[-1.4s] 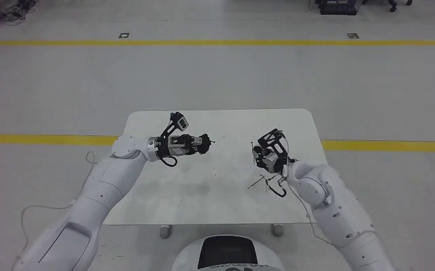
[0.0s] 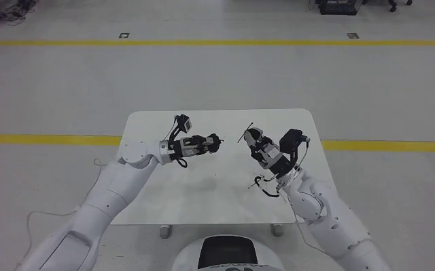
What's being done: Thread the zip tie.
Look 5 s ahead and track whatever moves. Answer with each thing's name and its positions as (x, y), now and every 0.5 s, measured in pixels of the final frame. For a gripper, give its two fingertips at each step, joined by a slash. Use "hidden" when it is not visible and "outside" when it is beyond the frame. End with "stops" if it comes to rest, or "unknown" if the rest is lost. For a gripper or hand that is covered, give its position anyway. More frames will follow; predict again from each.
black zip tie: (245, 133) (243, 131) (241, 129) (238, 128) (235, 128) stops
robot's right gripper: (245, 132)/(245, 132) (243, 127)/(244, 127) (242, 126)/(242, 126) (237, 127)/(238, 127) stops

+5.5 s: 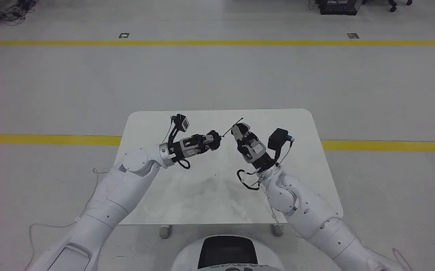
black zip tie: (233, 127) (232, 127) (236, 126) (236, 126) (235, 130) (233, 135) (231, 141) (228, 145) (226, 147) stops
black zip tie: (215, 138) (215, 138) (215, 138) (215, 138) (214, 143) (212, 151) (209, 158) stops
robot's left gripper: (220, 137)/(220, 137) (220, 137)/(220, 137) (220, 137)/(220, 137) (220, 137)/(220, 137) (220, 153)/(220, 153) (213, 160)/(213, 160) stops
robot's right gripper: (233, 126)/(234, 125) (233, 126)/(233, 126) (236, 125)/(236, 125) (236, 125)/(236, 125) (236, 125)/(236, 125) (236, 126)/(236, 126) (231, 141)/(231, 141) (229, 143)/(229, 143) (227, 146)/(227, 146) stops

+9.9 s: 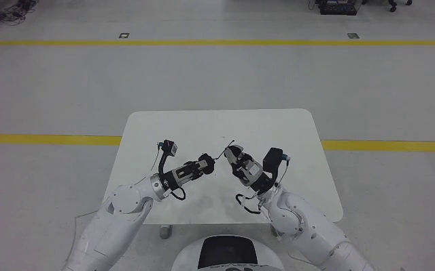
black zip tie: (226, 149) (225, 149) (225, 148) (224, 149) (222, 150) (215, 151) (211, 152) (219, 150) stops
robot's right gripper: (226, 148)/(226, 148) (226, 148)/(226, 148) (225, 148)/(225, 148) (225, 148)/(225, 148) (223, 149)/(223, 149) (216, 151)/(217, 150) (213, 152)/(213, 152) (220, 149)/(220, 148) stops

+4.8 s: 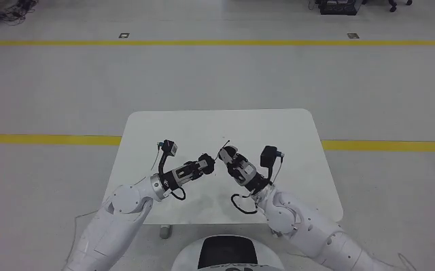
black zip tie: (221, 150) (223, 150) (226, 150) (226, 150) (227, 150) (230, 150) (232, 151) (232, 151) (232, 151) (240, 159) (241, 162)
black zip tie: (208, 161) (209, 162) (210, 163) (212, 165) (213, 168) (212, 166) (211, 165) (211, 165) (211, 165) (209, 166) (211, 170)
robot's left gripper: (213, 160)/(213, 160) (213, 160)/(213, 160) (215, 161)/(215, 161) (217, 164)/(216, 164) (218, 168)/(218, 167) (217, 166)/(217, 166) (216, 164)/(216, 164) (216, 164)/(216, 164) (216, 164)/(216, 164) (214, 164)/(214, 164) (217, 171)/(217, 170)
robot's right gripper: (221, 149)/(221, 149) (222, 151)/(223, 150) (227, 149)/(227, 148) (228, 150)/(228, 150) (227, 149)/(227, 149) (231, 149)/(231, 149) (233, 149)/(233, 149) (233, 149)/(233, 149) (233, 149)/(233, 149) (241, 158)/(241, 158) (243, 163)/(243, 163)

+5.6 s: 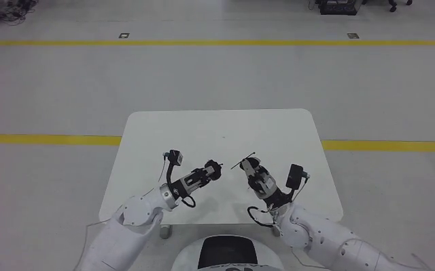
black zip tie: (243, 161) (240, 159) (237, 157) stops
robot's right gripper: (243, 159)/(243, 159) (240, 157)/(240, 157) (237, 157)/(237, 156) stops

